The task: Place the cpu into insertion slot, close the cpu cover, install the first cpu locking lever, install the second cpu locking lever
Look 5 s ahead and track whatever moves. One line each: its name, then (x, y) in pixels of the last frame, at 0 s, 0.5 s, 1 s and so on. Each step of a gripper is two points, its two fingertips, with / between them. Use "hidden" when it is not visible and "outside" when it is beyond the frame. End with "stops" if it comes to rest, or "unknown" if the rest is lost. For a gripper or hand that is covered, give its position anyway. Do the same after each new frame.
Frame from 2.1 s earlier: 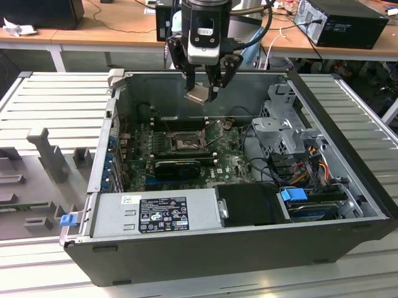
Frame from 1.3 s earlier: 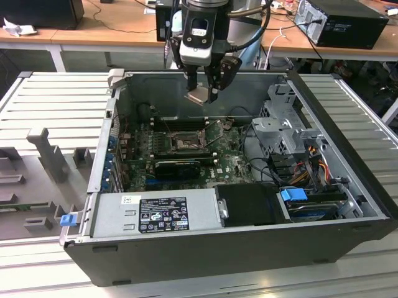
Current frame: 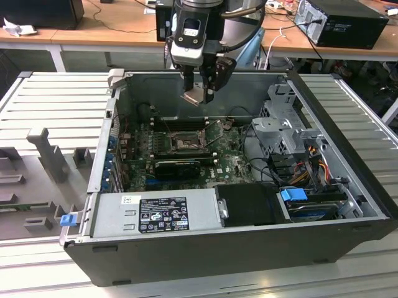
gripper: (206, 103)/(190, 93) (206, 104)/(191, 94) (206, 104)/(191, 94) (206, 105)/(191, 94) (206, 105)/(192, 94) (206, 105)/(192, 94) (206, 106)/(193, 94) (206, 106)/(194, 95) (205, 108)/(195, 95) stops

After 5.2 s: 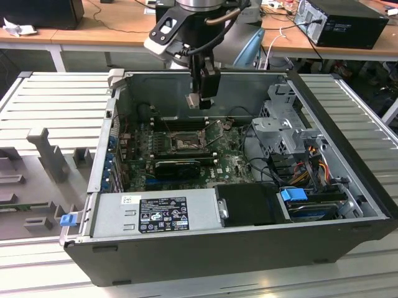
silver CPU chip: (199, 101) (199, 102) (199, 103) (200, 104) (199, 107) (198, 110) (197, 112) (195, 118) (194, 122) (193, 124) (193, 125)
gripper: (204, 110)/(198, 97) (204, 111)/(199, 97) (203, 111)/(200, 98) (203, 114)/(199, 100) (202, 117)/(199, 104) (201, 120)/(198, 107) (200, 122)/(197, 109) (198, 127)/(196, 114) (198, 132)/(195, 118) (198, 134)/(194, 120) (196, 136)/(193, 122)

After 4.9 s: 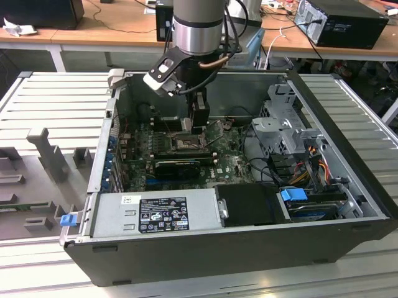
silver CPU chip: (193, 125) (192, 127) (192, 130) (192, 132) (191, 134) (190, 136) (189, 137) (188, 139) stops
gripper: (196, 135)/(193, 122) (196, 139)/(192, 125) (195, 140)/(192, 127) (194, 142)/(192, 129) (193, 144)/(191, 131) (192, 145)/(190, 133) (190, 146)/(188, 134) (189, 148)/(188, 136) stops

